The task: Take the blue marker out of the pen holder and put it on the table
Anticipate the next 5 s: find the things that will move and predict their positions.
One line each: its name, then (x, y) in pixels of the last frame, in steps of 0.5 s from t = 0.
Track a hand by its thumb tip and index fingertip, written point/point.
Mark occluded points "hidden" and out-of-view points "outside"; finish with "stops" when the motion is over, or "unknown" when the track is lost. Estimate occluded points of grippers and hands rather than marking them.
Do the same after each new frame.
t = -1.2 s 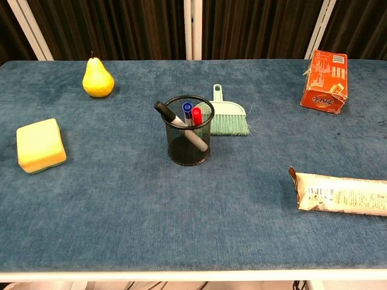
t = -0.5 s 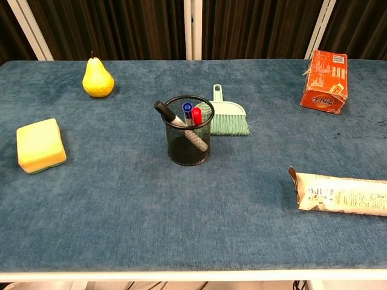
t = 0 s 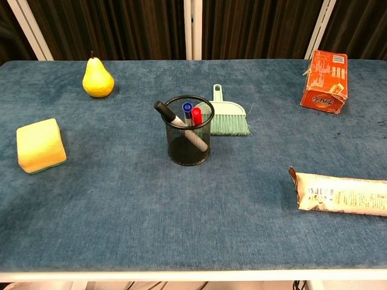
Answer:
blue-capped white marker: (190, 126) (190, 126) (190, 126) (190, 126) (190, 126) (190, 126) (190, 123) (186, 90) (146, 60) (97, 56) (112, 99)
white and black robot hand: outside (102, 123)/(140, 61) (162, 123)/(190, 81) (175, 116)/(192, 90) (180, 114)/(190, 98) (184, 115)/(192, 103) (186, 112)/(191, 102) (180, 77)/(185, 64) (135, 45)/(139, 31) (85, 41)/(88, 28) (99, 77)/(102, 61)

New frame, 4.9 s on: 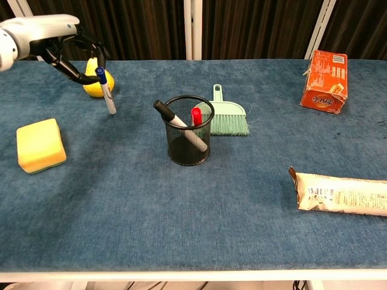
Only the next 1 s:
blue-capped white marker: (106, 91) (134, 131) (135, 135)
white and black robot hand: (99, 79)/(102, 69) (97, 72)/(105, 30) outside

